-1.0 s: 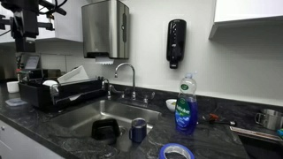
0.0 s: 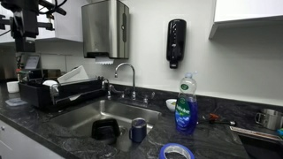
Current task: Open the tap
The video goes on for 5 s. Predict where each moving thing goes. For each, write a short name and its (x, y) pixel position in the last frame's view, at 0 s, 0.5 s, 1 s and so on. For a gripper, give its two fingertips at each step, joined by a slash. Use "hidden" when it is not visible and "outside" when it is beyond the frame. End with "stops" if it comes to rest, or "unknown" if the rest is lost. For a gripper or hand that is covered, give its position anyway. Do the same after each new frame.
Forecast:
gripper: (31, 53)/(22, 52) (41, 53)/(31, 53) (89, 70)/(72, 70) (115, 78)/(99, 79) (120, 78)/(104, 79) (121, 77)/(105, 78) (134, 84)/(119, 86) (146, 84)/(131, 87) (151, 84)/(137, 87) (150, 85)/(137, 88) (155, 88)/(142, 93)

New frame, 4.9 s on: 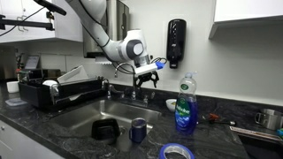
gripper: (155, 88)/(142, 92) (155, 90)/(143, 94) (155, 91)/(144, 96) (153, 94)/(142, 98) (153, 93)/(141, 97) (149, 94)/(137, 97) (145, 93)/(133, 96) (145, 92)/(133, 95) (151, 88)/(138, 90) (151, 81)/(137, 84) (146, 76)/(130, 78)

